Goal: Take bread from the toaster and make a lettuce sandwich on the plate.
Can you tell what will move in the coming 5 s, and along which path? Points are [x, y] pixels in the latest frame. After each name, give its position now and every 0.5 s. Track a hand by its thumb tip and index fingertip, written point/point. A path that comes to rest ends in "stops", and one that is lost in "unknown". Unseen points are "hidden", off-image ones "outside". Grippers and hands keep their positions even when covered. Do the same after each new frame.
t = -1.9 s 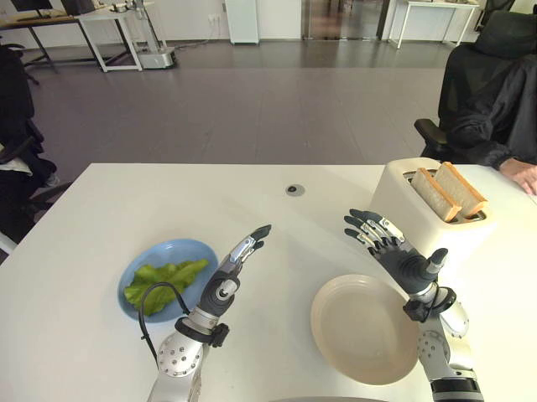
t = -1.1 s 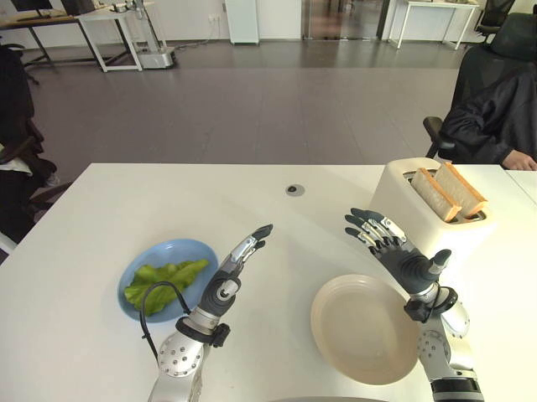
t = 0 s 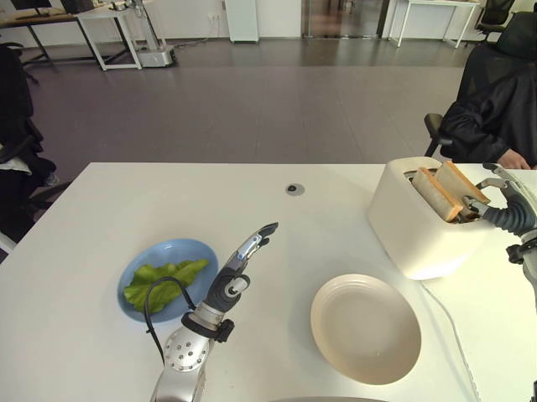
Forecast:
slice of white bread: [455, 197] [463, 183] [467, 177] [384, 309] [365, 327] stops
left robot hand: [244, 281] [246, 282] [253, 287] [257, 293] [250, 296] [214, 288] [199, 288] [189, 289] [180, 292] [171, 297] [163, 294]
right robot hand: [464, 199]/[477, 186] [479, 186]/[488, 172] [515, 168]/[511, 142] [404, 284]/[393, 267] [406, 274]/[377, 256] [419, 266]/[352, 228] [419, 270]/[345, 226] [414, 277]/[342, 230] [411, 282]/[339, 234] [414, 290]/[336, 238] [417, 291]/[336, 239]

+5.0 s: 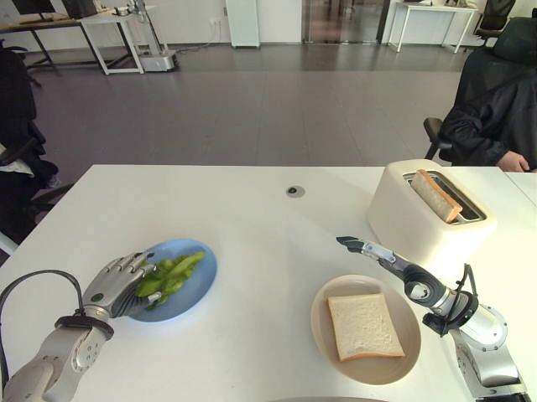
slice of white bread: [432, 201] [432, 201] [432, 201] [432, 201] [432, 201] [432, 201] [432, 201] [432, 201] [437, 199] [428, 240] [419, 282]
green lettuce leaf: [164, 279] [160, 287] [162, 275] [281, 296] [338, 310] [355, 318] [368, 322] [362, 319] stops
left robot hand: [163, 294] [149, 298] [144, 278] [259, 294] [318, 304] [338, 310] [357, 320] [365, 331] [273, 296] [281, 317] [289, 337]
right robot hand: [417, 291]/[336, 239] [417, 293]/[335, 239] [417, 292]/[336, 238] [420, 283]/[343, 230] [420, 279]/[345, 227] [417, 277]/[343, 226] [415, 276]/[341, 225] [434, 239]/[399, 169] [442, 208]/[455, 190] [440, 244]/[442, 229] [438, 279]/[430, 267]

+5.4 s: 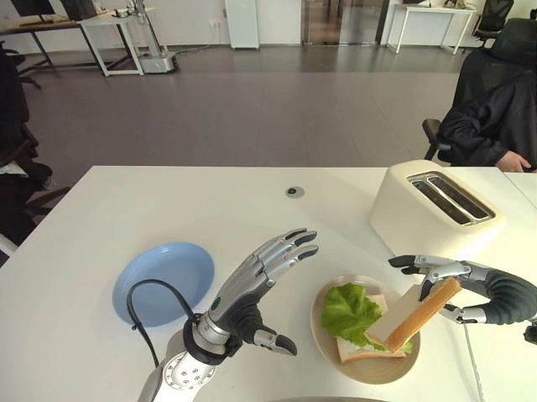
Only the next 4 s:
slice of white bread: [367, 327] [366, 327] [366, 327] [365, 327] [366, 330] [367, 332] [368, 334] [354, 327] [331, 300]
slice of white bread: [412, 315] [409, 310] [406, 306] [403, 301] [387, 306] [371, 311] [364, 317] [354, 308] [331, 288]
green lettuce leaf: [359, 319] [357, 319] [356, 319] [354, 318] [355, 321] [356, 324] [357, 327] [346, 322] [325, 301]
beige plate: [366, 329] [366, 329] [366, 329] [366, 329] [367, 330] [369, 331] [369, 333] [357, 327] [333, 303]
left robot hand: [295, 353] [307, 366] [318, 379] [330, 393] [339, 396] [347, 400] [345, 400] [357, 330] [312, 385]
right robot hand: [436, 308]/[420, 298] [435, 301]/[420, 290] [433, 294]/[419, 283] [431, 287]/[418, 275] [407, 290]/[396, 275] [383, 292]/[374, 275] [408, 242]/[363, 229] [460, 356]/[450, 347] [391, 352]/[384, 343]

